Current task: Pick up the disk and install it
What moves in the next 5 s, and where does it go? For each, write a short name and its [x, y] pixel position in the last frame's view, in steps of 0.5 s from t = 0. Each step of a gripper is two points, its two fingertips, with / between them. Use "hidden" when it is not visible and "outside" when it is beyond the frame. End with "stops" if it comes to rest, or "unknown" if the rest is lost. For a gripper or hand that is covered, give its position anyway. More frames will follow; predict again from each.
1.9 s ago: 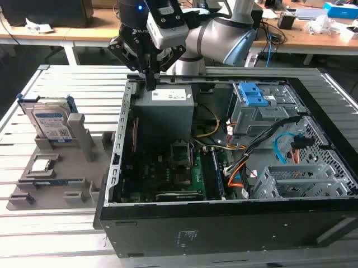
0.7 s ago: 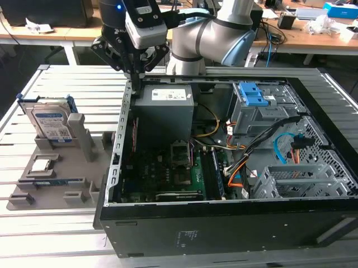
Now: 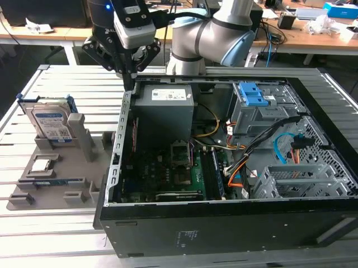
gripper: [135, 97]/[135, 97] [127, 97]/[127, 98] [121, 98]/[121, 98] [116, 98]/[116, 98] [109, 98]/[109, 99] [104, 99]/[104, 99] [98, 99]/[98, 99] [91, 100]/[90, 100] [84, 100]/[83, 100] [79, 100]/[78, 100] [72, 101]/[72, 101]

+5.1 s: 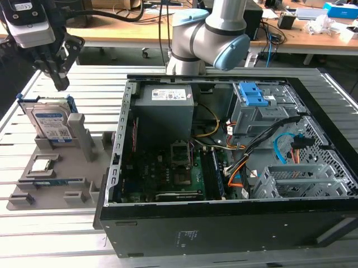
gripper: [71, 101]/[71, 101] [65, 101]/[65, 101] [60, 101]/[59, 101] [54, 102]/[54, 102] [47, 102]/[47, 102] [42, 102]/[42, 102] [33, 103]/[33, 103] [27, 103]/[27, 103] [21, 103]/[21, 103] [15, 104]/[15, 104] [13, 104]/[13, 104]

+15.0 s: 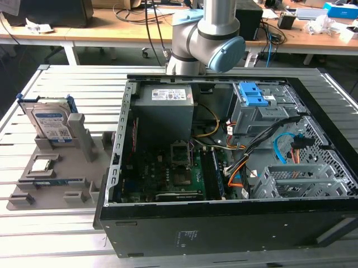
gripper: [6, 105]/[5, 105] [5, 105]/[5, 105] [6, 105]/[5, 105] [7, 105]/[7, 105] [9, 103]/[6, 108] [12, 97]/[2, 113] [14, 94]/[5, 109] [19, 89]/[10, 104] [24, 85]/[15, 99] [31, 81]/[23, 94] [34, 80]/[27, 94]

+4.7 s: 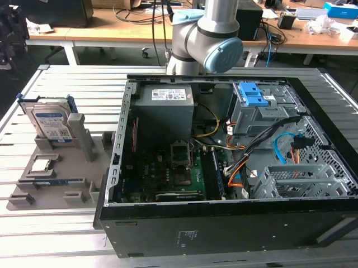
gripper: [33, 80]/[25, 93] [36, 80]/[28, 94] [38, 82]/[30, 95] [40, 83]/[33, 96] [42, 84]/[35, 97] [44, 84]/[37, 98] [46, 86]/[39, 99] [49, 90]/[43, 103] [51, 109]/[44, 122] [55, 114]/[49, 128] [56, 117]/[51, 130]

